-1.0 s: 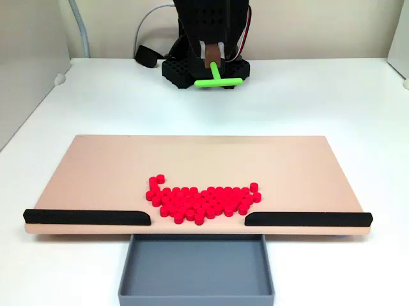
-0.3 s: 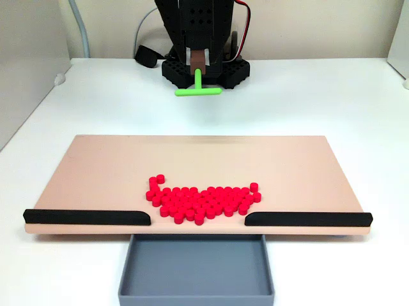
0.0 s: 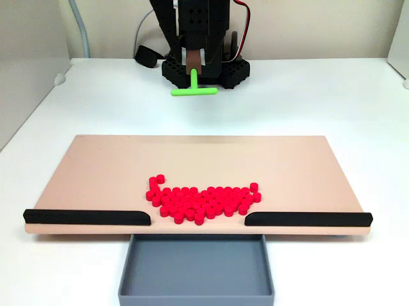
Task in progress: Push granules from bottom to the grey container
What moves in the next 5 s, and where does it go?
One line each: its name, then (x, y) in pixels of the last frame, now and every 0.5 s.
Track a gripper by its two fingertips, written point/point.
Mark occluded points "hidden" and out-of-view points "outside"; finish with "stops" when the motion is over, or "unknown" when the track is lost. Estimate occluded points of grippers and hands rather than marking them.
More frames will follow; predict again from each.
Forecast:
green T-shaped pusher with brown handle: (194, 75) (193, 75) (192, 75) (184, 85) (172, 100) (159, 114) (156, 127) (153, 139) (151, 151) (149, 162) (155, 161)
red cylindrical granule: (160, 179) (160, 179) (160, 179) (160, 179) (160, 179) (160, 179) (160, 179) (160, 179) (160, 182) (160, 187) (158, 192)
red cylindrical granule: (153, 182) (153, 182) (153, 182) (153, 182) (153, 182) (153, 182) (153, 182) (153, 182) (150, 184) (146, 188) (140, 192)
red cylindrical granule: (153, 187) (153, 187) (153, 187) (153, 187) (153, 187) (153, 187) (153, 187) (153, 187) (151, 189) (148, 193) (142, 198)
black robot gripper: (184, 60)/(203, 59) (184, 60)/(202, 59) (183, 60)/(201, 59) (175, 69)/(193, 69) (163, 84)/(182, 84) (152, 98)/(171, 98) (148, 111)/(167, 111) (146, 123)/(165, 123) (143, 134)/(163, 134) (140, 145)/(160, 145) (146, 143)/(166, 143)

